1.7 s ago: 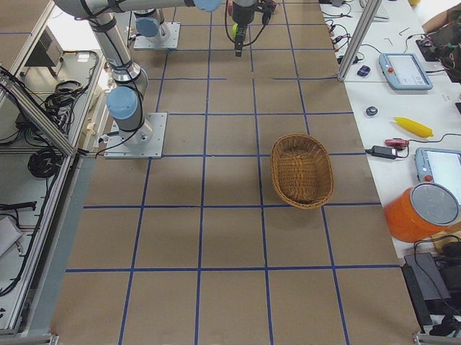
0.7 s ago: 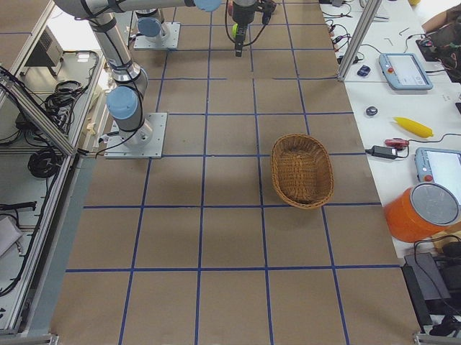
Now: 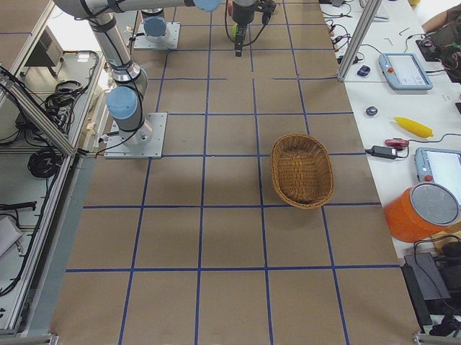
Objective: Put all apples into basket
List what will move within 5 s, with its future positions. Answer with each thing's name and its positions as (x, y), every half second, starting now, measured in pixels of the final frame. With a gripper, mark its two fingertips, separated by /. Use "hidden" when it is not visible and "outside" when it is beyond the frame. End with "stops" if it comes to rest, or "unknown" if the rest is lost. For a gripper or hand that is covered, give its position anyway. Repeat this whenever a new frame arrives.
green apple: (238, 30) (242, 32) (245, 33) (248, 34) (249, 49) (250, 66) (251, 72) stops
robot's left gripper: (241, 8)/(240, 17) (240, 22)/(238, 30) (241, 26)/(239, 33) (246, 28)/(248, 34) (249, 47)/(255, 51) (246, 63)/(255, 68) (252, 53)/(262, 58) (251, 23)/(256, 31) outside/(245, 5) outside/(240, 1) outside/(238, 6)
robot's right gripper: (242, 41)/(239, 56) (242, 42)/(239, 56) (242, 42)/(238, 56) (242, 42)/(238, 56) (244, 43)/(240, 57) (247, 50)/(243, 64) (250, 58)/(245, 73) (256, 62)/(253, 77) (255, 52)/(252, 65) (251, 55)/(251, 67) (249, 64)/(253, 77)

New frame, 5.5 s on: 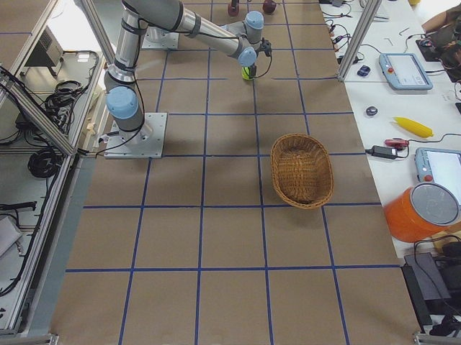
green apple: (249, 73) (259, 73) (269, 73) (280, 77) (293, 101) (298, 131) (306, 167) (312, 181) (313, 186) (313, 189) (314, 190)
red apple: (233, 9) (237, 8) (241, 7) (245, 9) (251, 27) (253, 58) (253, 69) stops
robot's left gripper: (237, 6)/(234, 13) (236, 9)/(233, 16) (237, 8)/(234, 13) (247, 8)/(247, 14) (252, 26)/(255, 33) (253, 57)/(260, 62) (248, 65)/(256, 72) (256, 41)/(263, 49) (266, 9)/(269, 17) outside/(270, 3) outside/(272, 5)
robot's right gripper: (247, 65)/(250, 78) (248, 67)/(251, 79) (260, 66)/(262, 78) (279, 69)/(280, 83) (292, 94)/(293, 109) (296, 123)/(300, 139) (304, 162)/(310, 177) (307, 176)/(314, 192) (303, 156)/(310, 173) (287, 97)/(291, 113) (267, 66)/(266, 79)

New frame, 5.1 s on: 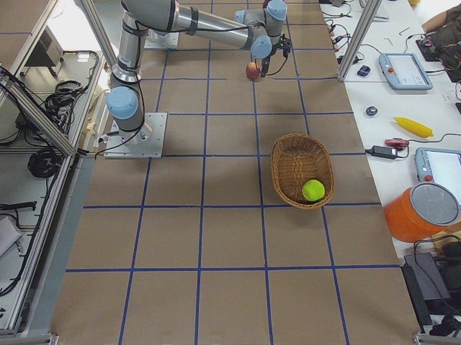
red apple: (253, 70) (253, 70) (253, 70) (253, 70) (253, 71) (267, 81) (278, 97) (283, 122) (291, 147) (297, 167) (300, 171)
dark red apple: (269, 6) hidden hidden (268, 8) (267, 12) hidden hidden hidden hidden (253, 73) (253, 73)
robot's left gripper: outside/(271, 5) (271, 2)/(268, 10) (271, 4)/(268, 11) (270, 4)/(269, 10) (266, 13)/(268, 19) (261, 34)/(266, 40) (261, 55)/(268, 61) (248, 67)/(256, 76) (251, 60)/(260, 69) (251, 28)/(257, 36) outside/(243, 7)
robot's right gripper: (264, 63)/(263, 77) (257, 60)/(254, 72) (254, 61)/(252, 74) (253, 63)/(251, 75) (254, 67)/(252, 78) (268, 71)/(265, 83) (280, 95)/(277, 108) (284, 117)/(285, 131) (287, 142)/(289, 156) (297, 163)/(300, 178) (298, 165)/(301, 181)

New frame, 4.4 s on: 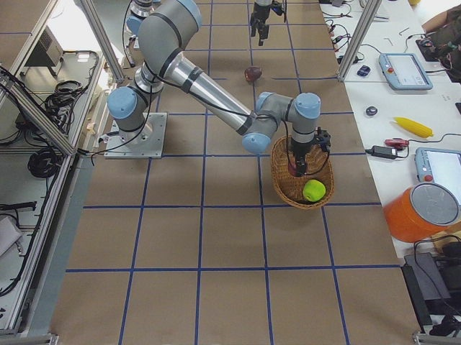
red apple: (297, 167) (300, 170) (303, 173) stops
robot's left gripper: (253, 38)/(260, 46) (243, 4)/(244, 11) outside outside outside stops
robot's right gripper: (296, 160)/(298, 175) (298, 166)/(301, 180) (300, 162)/(303, 180) (297, 139)/(300, 156) (285, 88)/(285, 103) (271, 59)/(268, 72) (260, 55)/(257, 67) (257, 64)/(257, 76) (254, 65)/(254, 77) (252, 68)/(252, 80) (257, 68)/(257, 80)

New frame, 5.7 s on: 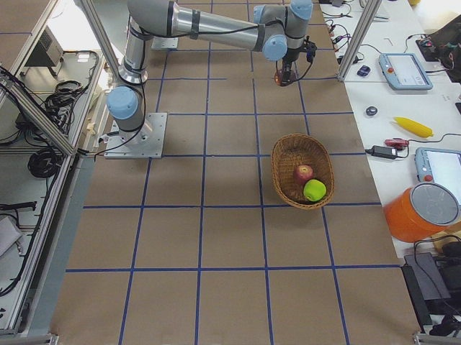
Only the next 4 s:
dark red apple: (285, 78) (293, 116) (299, 140) (301, 149) (302, 152) (302, 156) stops
robot's right gripper: (284, 74)/(283, 86) (293, 111)/(294, 126) (297, 139)/(297, 154) (301, 141)/(300, 157) (302, 125)/(301, 142) (270, 74)/(268, 90) (243, 45)/(242, 60) (232, 51)/(228, 64) (226, 50)/(223, 64)

